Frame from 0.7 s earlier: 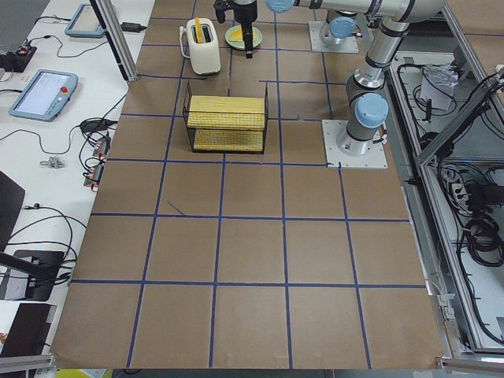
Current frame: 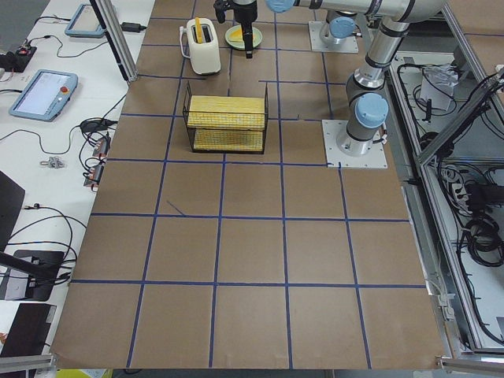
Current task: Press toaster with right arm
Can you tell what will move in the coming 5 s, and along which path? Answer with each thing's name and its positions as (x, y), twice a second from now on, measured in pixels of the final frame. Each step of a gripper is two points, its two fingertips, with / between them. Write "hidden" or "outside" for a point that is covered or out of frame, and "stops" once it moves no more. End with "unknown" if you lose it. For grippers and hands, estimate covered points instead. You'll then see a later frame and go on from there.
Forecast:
left gripper: outside outside outside outside outside (199, 9)/(201, 9) (198, 13)/(199, 13) (197, 17)/(198, 17) (196, 21)/(198, 21) (196, 23)/(198, 23) (197, 26)/(198, 26)

